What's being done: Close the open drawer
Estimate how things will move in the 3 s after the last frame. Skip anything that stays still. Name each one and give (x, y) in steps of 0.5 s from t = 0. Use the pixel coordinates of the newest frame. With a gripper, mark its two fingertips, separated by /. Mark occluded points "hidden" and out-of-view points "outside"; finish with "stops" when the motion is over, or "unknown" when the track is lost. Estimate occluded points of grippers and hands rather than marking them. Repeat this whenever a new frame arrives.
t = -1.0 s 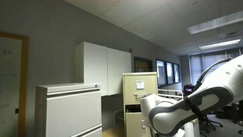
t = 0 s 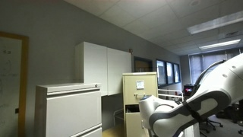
beige filing cabinet drawer: (144, 127) (144, 127) (144, 127) (144, 127) (144, 126) (142, 122) (141, 120)
gripper: outside outside outside (132, 121)/(132, 122) (134, 128)/(134, 128) (133, 123)/(133, 123) (133, 116)/(133, 116)

